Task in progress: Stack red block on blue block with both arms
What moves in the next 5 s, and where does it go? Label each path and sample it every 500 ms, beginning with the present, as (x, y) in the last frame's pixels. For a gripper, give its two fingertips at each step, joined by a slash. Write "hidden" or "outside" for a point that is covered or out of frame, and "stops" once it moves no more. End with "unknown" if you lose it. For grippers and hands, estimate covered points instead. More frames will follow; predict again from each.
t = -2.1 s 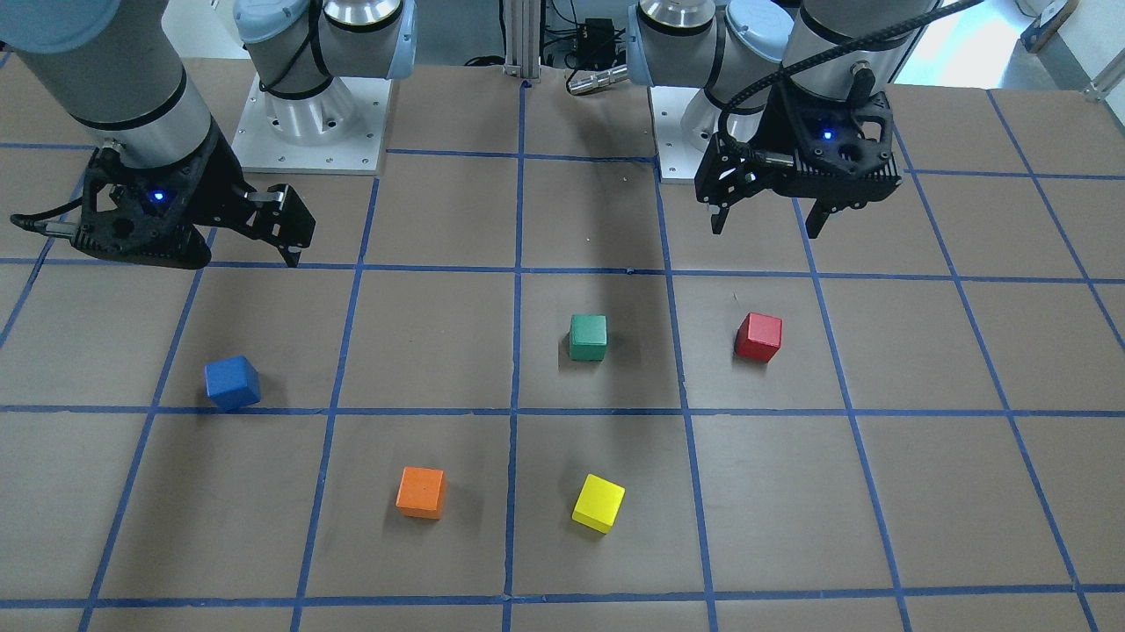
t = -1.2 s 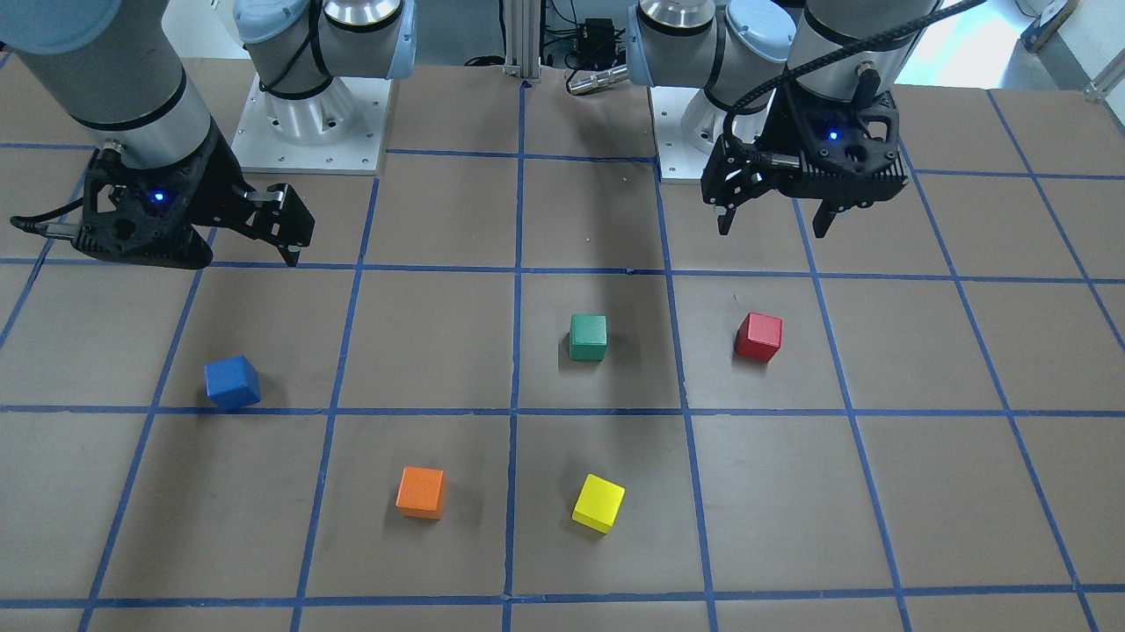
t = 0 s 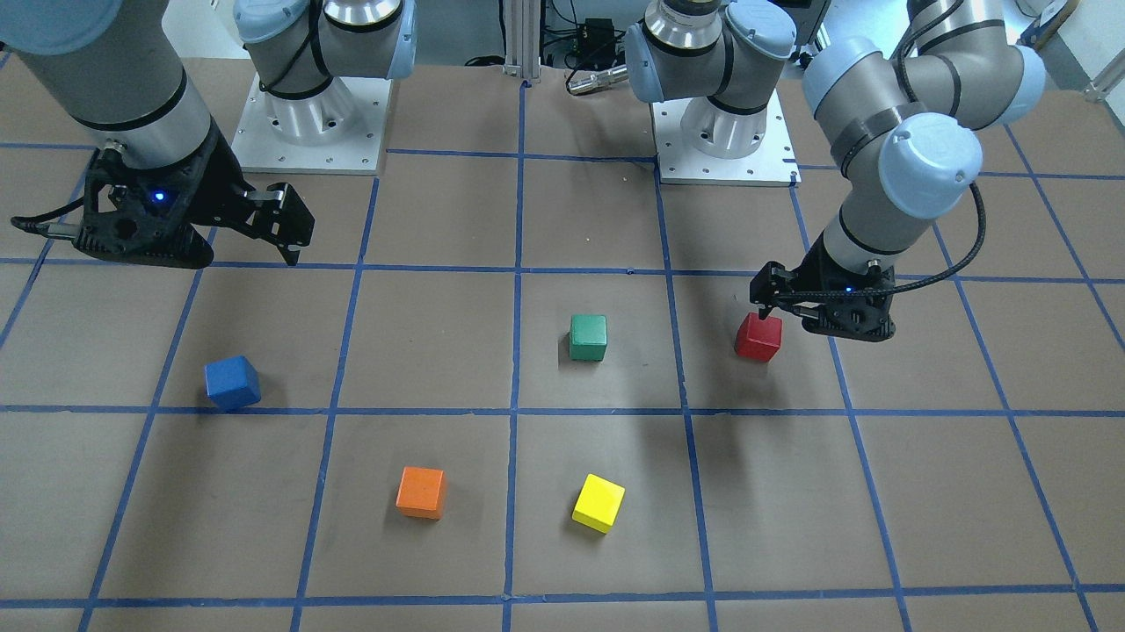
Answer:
red block: (759, 337) (759, 337) (759, 337) (737, 351) (700, 374) hidden hidden hidden (520, 414) stops
robot's left gripper: (831, 322)/(765, 313) (805, 334)/(745, 325) (788, 342)/(733, 335) (786, 361)/(751, 357) (704, 384)/(664, 382) (583, 406)/(543, 402) (548, 420)/(507, 415) (560, 427)/(495, 418) (676, 401)/(603, 388) (789, 308)/(707, 295) (810, 260)/(722, 247)
robot's right gripper: (292, 258)/(204, 250) (292, 258)/(204, 250) (292, 258)/(204, 250) (292, 258)/(204, 250) (292, 257)/(204, 250) (292, 257)/(204, 250) (292, 256)/(204, 250) (293, 256)/(204, 251) (289, 258)/(199, 253) (297, 264)/(209, 259) (362, 309)/(275, 312)

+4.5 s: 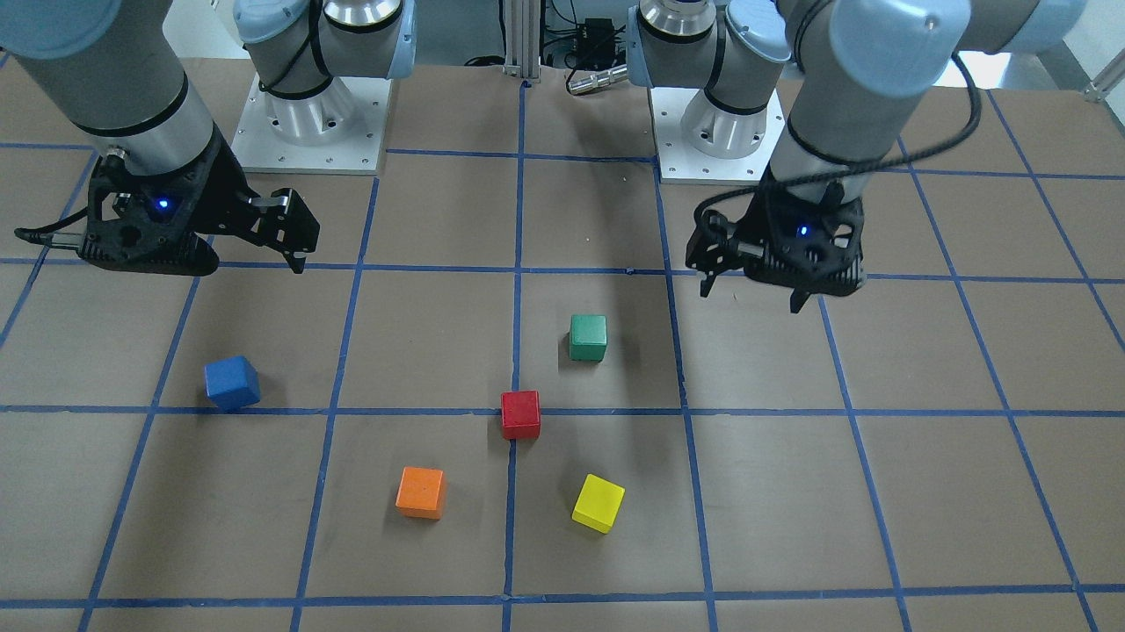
red block: (520, 414) (520, 414) (520, 414) (520, 414) (520, 414) (520, 414) (514, 413) (505, 411) (421, 380) (318, 358) (226, 341)
robot's left gripper: (791, 301)/(708, 287) (812, 260)/(724, 247) (811, 237)/(725, 226) (804, 234)/(719, 223) stops
robot's right gripper: (299, 266)/(210, 261) (369, 312)/(282, 316) (439, 351)/(358, 361) (498, 383)/(425, 393) (543, 400)/(476, 408) (549, 409)/(485, 415) (542, 413)/(494, 417) (534, 411)/(495, 414) (449, 380)/(405, 380) (324, 325)/(277, 331) (252, 335)/(207, 346)

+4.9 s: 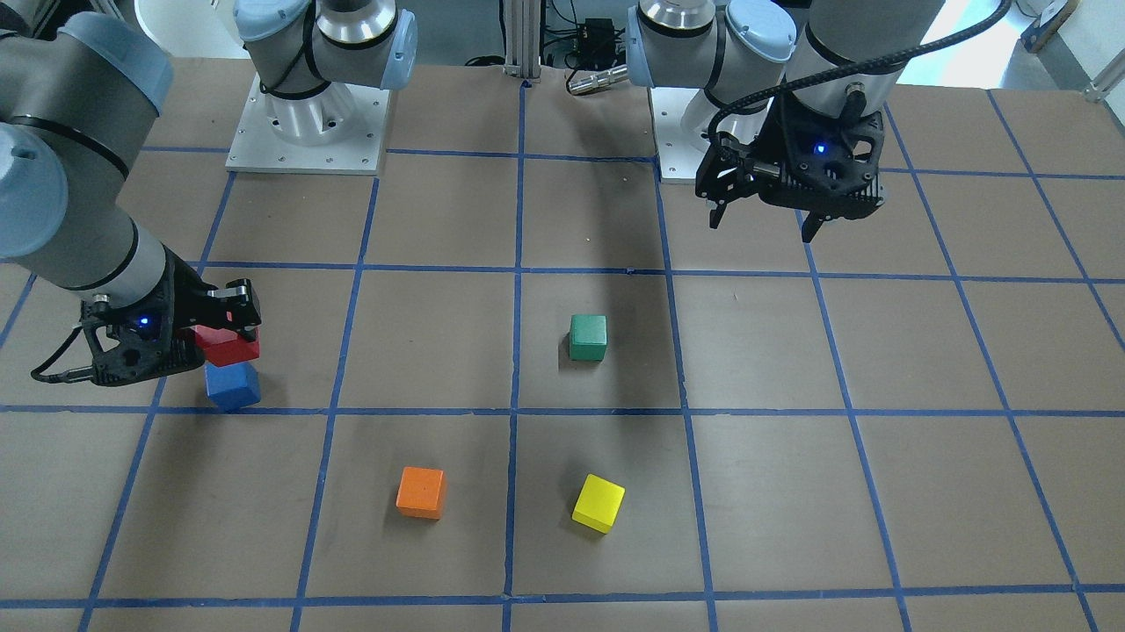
red block: (227, 339) (219, 355) (211, 371) stops
robot's right gripper: (254, 332)/(209, 342) (238, 356)/(194, 369) (230, 372)/(188, 385) (231, 370)/(190, 383) (231, 369)/(190, 381) (232, 369)/(191, 381) (234, 368)/(189, 382) (236, 359)/(164, 379) (223, 317)/(143, 329) (284, 268)/(197, 271) (318, 266)/(235, 259)

